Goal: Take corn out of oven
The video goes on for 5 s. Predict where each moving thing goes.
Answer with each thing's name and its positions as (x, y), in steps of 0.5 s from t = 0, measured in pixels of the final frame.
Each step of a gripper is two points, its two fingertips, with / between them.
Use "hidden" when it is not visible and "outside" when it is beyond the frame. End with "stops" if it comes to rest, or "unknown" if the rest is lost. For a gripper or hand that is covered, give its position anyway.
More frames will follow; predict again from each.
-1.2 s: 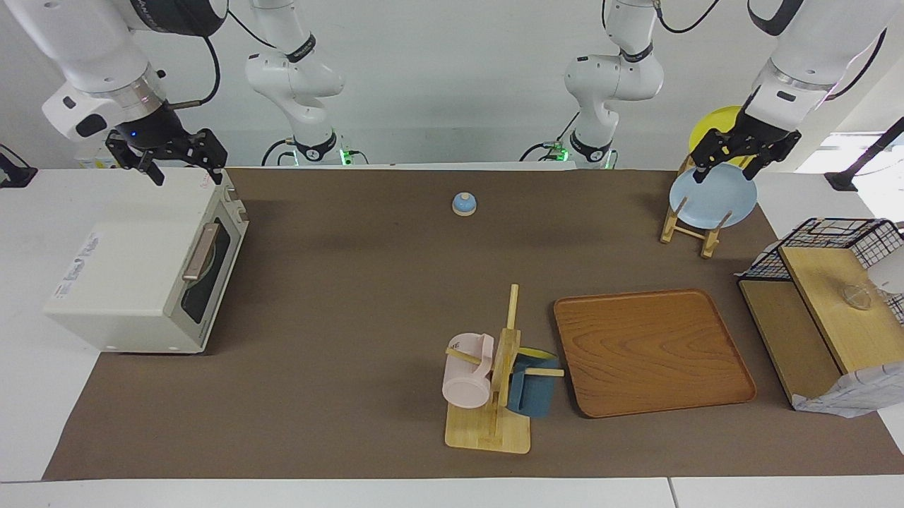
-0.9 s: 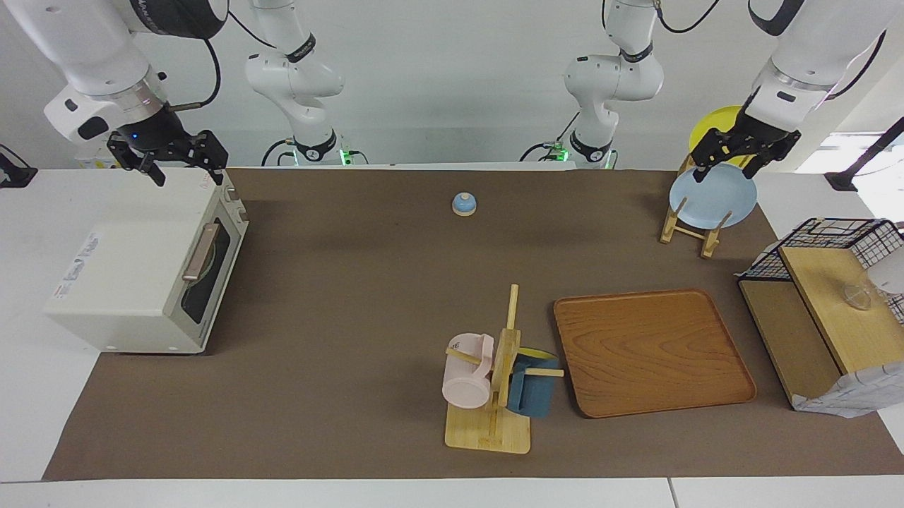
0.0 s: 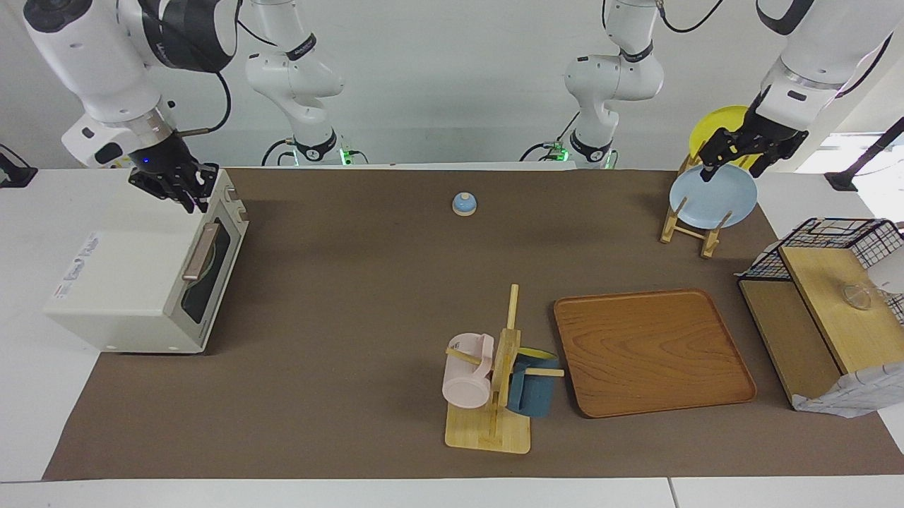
oven door with glass window: (208, 274) (208, 274) (208, 274) (231, 278) (250, 287) (256, 292) stops
light green plate: hidden hidden hidden (209, 267) (209, 267) (209, 267) (212, 268) (213, 268) (212, 269) (222, 271) (297, 266)
yellow corn cob: hidden hidden hidden (215, 258) (219, 260) (223, 261) (223, 261) (223, 261) (222, 262) (225, 265) (282, 264)
robot's right gripper: (191, 209)/(204, 208) (197, 241)/(197, 241) (203, 253)/(204, 253) (250, 269)/(251, 269) (290, 307)/(290, 307) (320, 312)/(322, 312) (258, 266)/(281, 272) (251, 265)/(272, 270) (245, 267)/(263, 269) (257, 267)/(258, 267) (331, 255)/(332, 255)

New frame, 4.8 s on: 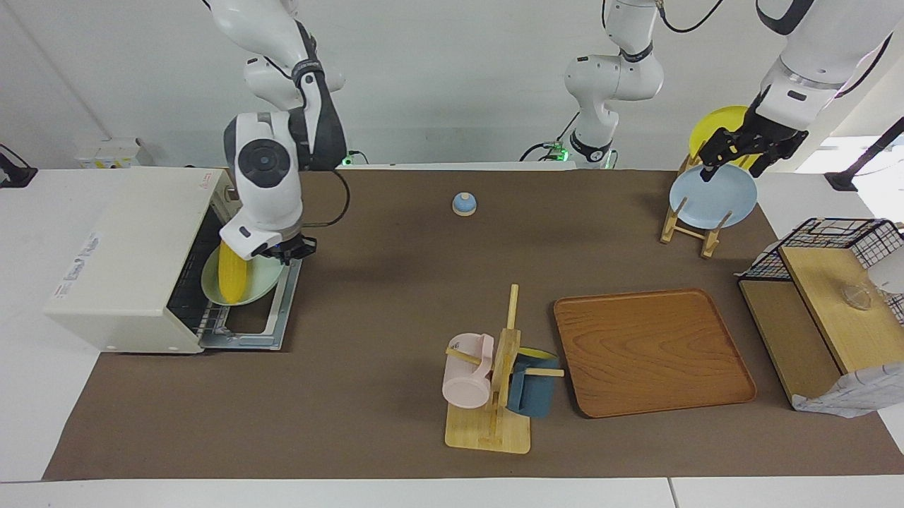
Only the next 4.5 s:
oven door with glass window: (256, 292) (256, 292) (256, 292) (256, 292) (256, 292) (256, 292) (256, 292) (254, 290) (240, 282) (218, 274)
light green plate: (242, 272) (374, 262) (452, 279) (461, 278) stops
yellow corn cob: (233, 267) (354, 264) (440, 278) (458, 275) (463, 275) (463, 275) (483, 280) (549, 305) (641, 346) (647, 351)
robot's left gripper: (707, 178)/(753, 173) (707, 178)/(753, 173) (708, 178)/(753, 173) (681, 188)/(725, 185) (507, 235)/(546, 234) (450, 268)/(485, 267) (456, 276)/(478, 274) (557, 304)/(581, 301) (634, 349)/(664, 346) (683, 287)/(727, 280)
robot's right gripper: (284, 261)/(285, 261) (428, 263)/(429, 263) (493, 285)/(494, 285) (490, 279)/(512, 287) (364, 274)/(388, 279) (303, 292)/(303, 292) (302, 296)/(302, 296) (295, 299)/(296, 299) (276, 284)/(277, 284) (215, 257)/(215, 257)

